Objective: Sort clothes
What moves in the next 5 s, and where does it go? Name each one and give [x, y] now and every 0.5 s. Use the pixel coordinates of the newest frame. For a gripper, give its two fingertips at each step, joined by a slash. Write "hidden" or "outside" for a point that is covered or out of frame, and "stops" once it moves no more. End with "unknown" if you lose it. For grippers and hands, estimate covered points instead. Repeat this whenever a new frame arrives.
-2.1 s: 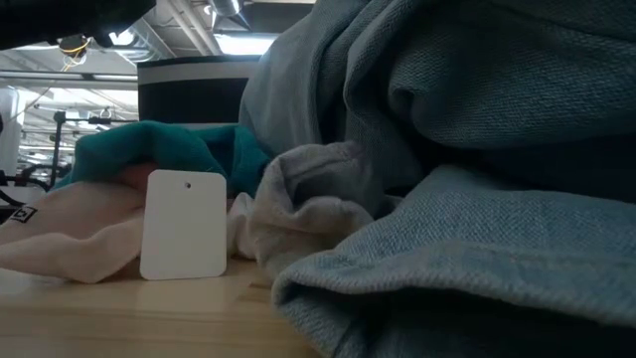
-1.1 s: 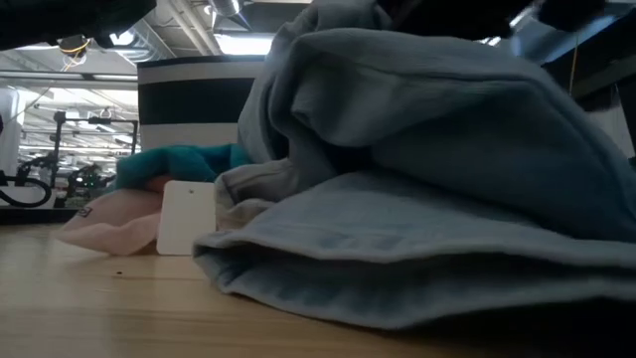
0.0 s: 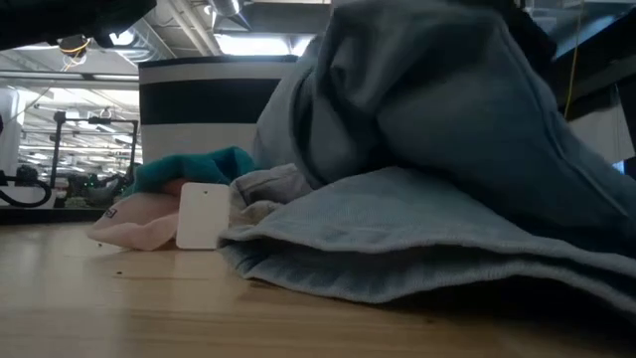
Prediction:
light blue jeans: [432, 164] [428, 173] [423, 182] [421, 186] [413, 193] [408, 190] stops
right gripper: [417, 25]/[432, 30] outside outside outside outside [313, 15]/[323, 20] [281, 43]/[296, 51] [278, 58]/[303, 62] outside [401, 40]/[407, 56] [415, 95]/[421, 100]

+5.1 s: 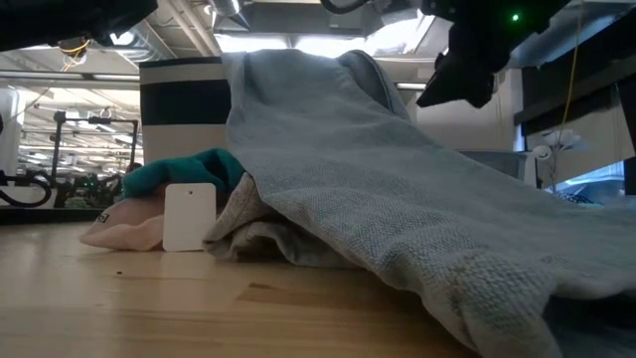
right gripper: [416, 102]/[423, 106] [387, 109]/[404, 122] [385, 116]/[408, 138] [396, 133]/[422, 156] [408, 149]/[431, 168] [419, 165]/[440, 181] [398, 144]/[413, 162] [392, 142]/[400, 153] [395, 126]/[401, 133] [386, 134]/[393, 141] [380, 126]/[387, 133]

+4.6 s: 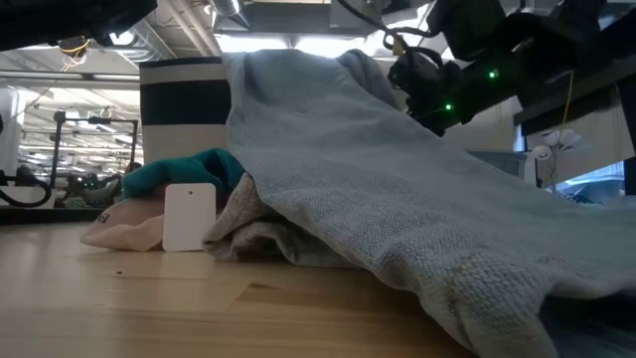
light blue jeans: [407, 187] [401, 186] [382, 186] [378, 185] [379, 188] [380, 191] [380, 191] [380, 191] [378, 190] [376, 186] [350, 130]
black and white striped basket: [253, 139] [248, 139] [229, 139] stops
right gripper: [383, 139]/[390, 146] [375, 115]/[382, 121] [348, 62]/[358, 66] [319, 1]/[328, 4] [322, 7]/[331, 9] [326, 12]/[333, 14] [344, 64]/[361, 72] [346, 93]/[366, 115] [333, 95]/[351, 121] [314, 92]/[324, 109] outside

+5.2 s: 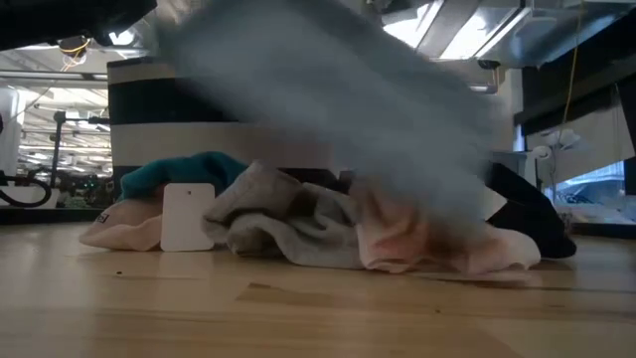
light blue jeans: [333, 94] [305, 70] [276, 45] [273, 80] [273, 82] [279, 73] [282, 77] stops
right gripper: outside outside outside [288, 55]/[298, 60] [298, 65]/[314, 72] [307, 29]/[321, 38] [322, 39]/[337, 45] outside outside [352, 83]/[386, 93] [393, 120]/[421, 140]

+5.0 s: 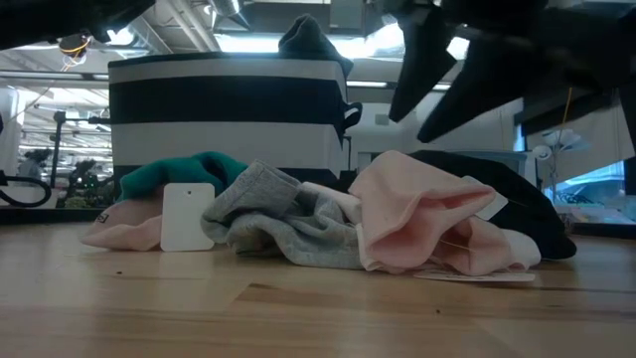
black garment: [469, 204] [468, 205] [437, 174] [294, 77] [254, 35] [259, 28] [275, 47] [254, 73] [248, 80] [244, 80] [221, 80]
right gripper: [393, 120]/[421, 140] [412, 161]/[428, 168] [405, 110]/[417, 112] outside outside outside outside outside outside [448, 96]/[445, 114] [449, 105]/[447, 122]

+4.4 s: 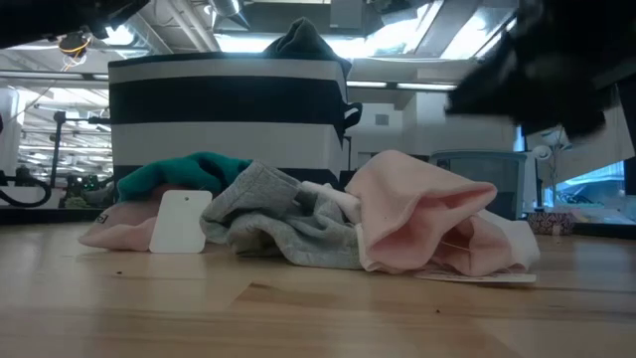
light blue jeans: [283, 80] [278, 81] [273, 83] [268, 85] [222, 108] [222, 101] [236, 96] [253, 99] [251, 114] hidden hidden
black garment: [248, 80] [225, 80] [202, 80] [179, 80] [112, 167] [117, 169] [140, 148] [179, 109] [208, 73] [204, 37] [189, 22]
black and white striped basket: [229, 139] [222, 139] [215, 138] [209, 137] [174, 114] [182, 114] [199, 121] [219, 139] [222, 137] [208, 126] [197, 119]
teal garment: [184, 180] [184, 180] [184, 180] [184, 180] [166, 204] [170, 201] [171, 197] [173, 196] [173, 196] [159, 194] [137, 191]
pale pink garment with black label: [143, 225] [143, 225] [143, 225] [143, 225] [128, 234] [131, 234] [132, 234] [132, 234] [132, 234] [109, 240] [75, 249]
gray garment: [286, 218] [286, 218] [286, 218] [286, 218] [292, 219] [293, 219] [293, 219] [293, 219] [293, 219] [319, 222] [358, 227]
pink garment with white trim: [431, 219] [431, 219] [431, 219] [431, 219] [445, 218] [446, 218] [446, 218] [446, 218] [446, 218] [476, 219] [522, 222]
left gripper: outside outside outside [164, 80]/[174, 76] [226, 70]/[235, 64] [241, 48]/[249, 42] [234, 37]/[243, 32] [212, 75]/[222, 70] [200, 58]/[210, 53] [175, 32]/[187, 28] [169, 20]/[181, 16]
right gripper: [447, 94]/[444, 112] [449, 103]/[447, 120] [450, 112]/[449, 128] [452, 120]/[451, 135] [449, 122]/[448, 136] [449, 123]/[448, 138] [448, 124]/[448, 139] stops

